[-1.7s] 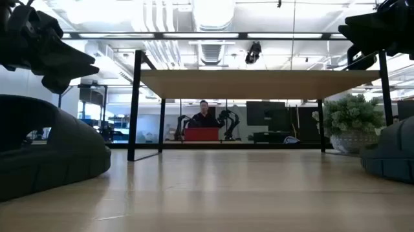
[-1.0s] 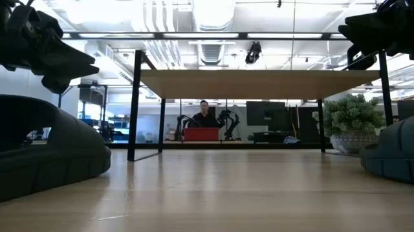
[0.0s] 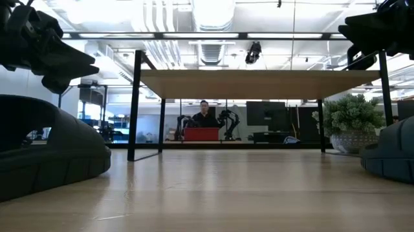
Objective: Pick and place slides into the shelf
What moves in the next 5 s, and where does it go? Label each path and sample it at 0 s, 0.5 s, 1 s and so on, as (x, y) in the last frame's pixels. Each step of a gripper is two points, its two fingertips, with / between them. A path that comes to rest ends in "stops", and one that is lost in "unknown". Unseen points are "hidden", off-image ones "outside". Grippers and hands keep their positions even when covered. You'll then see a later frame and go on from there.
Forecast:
robot's left gripper: (95, 73)/(92, 67) (95, 73)/(92, 67) (95, 73)/(92, 67) (95, 73)/(92, 67) (95, 73)/(92, 67) (95, 72)/(92, 66) (99, 49)/(95, 40) (99, 49)/(95, 40) (99, 46)/(95, 36) stops
robot's right gripper: (336, 14)/(332, 20) outside/(334, 1) outside outside outside outside outside outside outside outside outside

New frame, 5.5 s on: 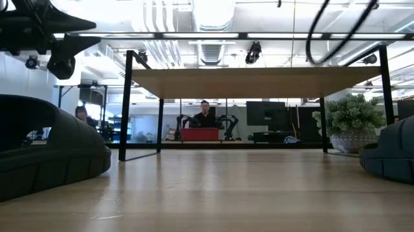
beige slide sandal: hidden (396, 10) (286, 13) (288, 30) (290, 44) (292, 53) stops
robot's right gripper: outside outside (289, 5)/(290, 5) (281, 46)/(282, 46) (289, 58)/(289, 58) (284, 60)/(291, 58) (278, 56)/(292, 53) (287, 35)/(297, 36) (353, 18)/(353, 18) (333, 24)/(333, 24) (315, 42)/(315, 42)

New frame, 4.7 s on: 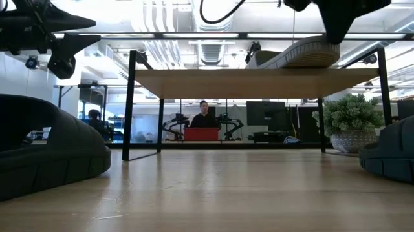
beige slide sandal: (294, 55) (289, 56) (285, 57) (283, 57) stops
robot's left gripper: (99, 40)/(95, 30) (99, 40)/(95, 30) (99, 40)/(95, 30) (99, 40)/(95, 30) (99, 40)/(95, 30) (98, 26)/(96, 15) (108, 6)/(108, 2) (60, 47)/(55, 46) (9, 39)/outside outside outside
robot's right gripper: (326, 32)/(326, 32) (302, 40)/(302, 40) (293, 35)/(293, 35) (334, 39)/(334, 39) (313, 45)/(313, 45) (307, 23)/(307, 23) outside/(295, 4) (290, 2)/(304, 9) outside outside outside

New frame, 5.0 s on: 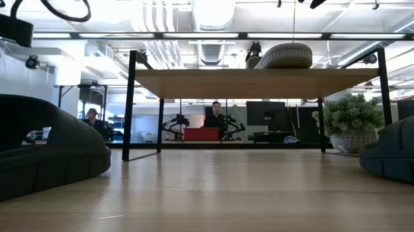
beige slide sandal: hidden hidden (39, 48) (140, 7) (205, 21) (216, 41) (223, 55) stops
robot's left gripper: outside outside (45, 17)/(45, 17) outside (214, 30)/(214, 30) (213, 50)/(213, 50) (214, 55)/(217, 59) (214, 57)/(217, 61) (218, 58)/(220, 61) (201, 28)/(204, 28) outside
robot's right gripper: outside outside/(308, 0) outside/(308, 0) outside/(308, 1) outside/(309, 1) outside/(311, 3) outside/(311, 3) outside/(313, 4) outside/(313, 4) outside/(313, 4) (334, 2)/(341, 12)

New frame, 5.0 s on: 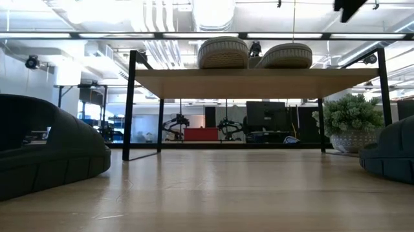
dark navy slide sandal: (396, 152) (396, 152) (396, 152) (396, 152) (396, 152) (396, 152) (396, 152) (396, 152) (379, 153) (336, 155) (336, 155)
robot's left gripper: outside outside (191, 8)/(191, 8) (218, 49)/(218, 49) (219, 30)/(219, 30) (161, 10)/(161, 10) (128, 27)/(127, 21) (128, 33)/(126, 27) (128, 35)/(126, 29) (124, 38)/(121, 33) (124, 39)/(121, 33)
robot's right gripper: (334, 2)/(341, 12) (308, 6)/(319, 20) (306, 15)/(316, 22) (306, 17)/(313, 22) (309, 15)/(314, 20) outside outside outside outside (357, 95)/(356, 94) (344, 67)/(344, 67)

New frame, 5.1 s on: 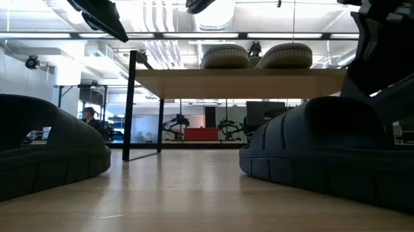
dark navy slide sandal: (336, 155) (332, 154) (332, 154) (332, 154) (330, 154) (326, 155) stops
robot's left gripper: (124, 39)/(121, 34) (124, 41)/(121, 36) (124, 42)/(121, 37) (124, 42)/(121, 37) (123, 41)/(120, 36) (120, 42)/(117, 36) (118, 43)/(114, 36) (114, 41)/(110, 35) (117, 42)/(114, 36) stops
robot's right gripper: (342, 67)/(341, 67) (364, 84)/(354, 73) outside outside outside outside (379, 71)/(394, 70) (318, 76)/(327, 69) (295, 96)/(304, 91) (284, 105)/(291, 100) (294, 108)/(294, 108)

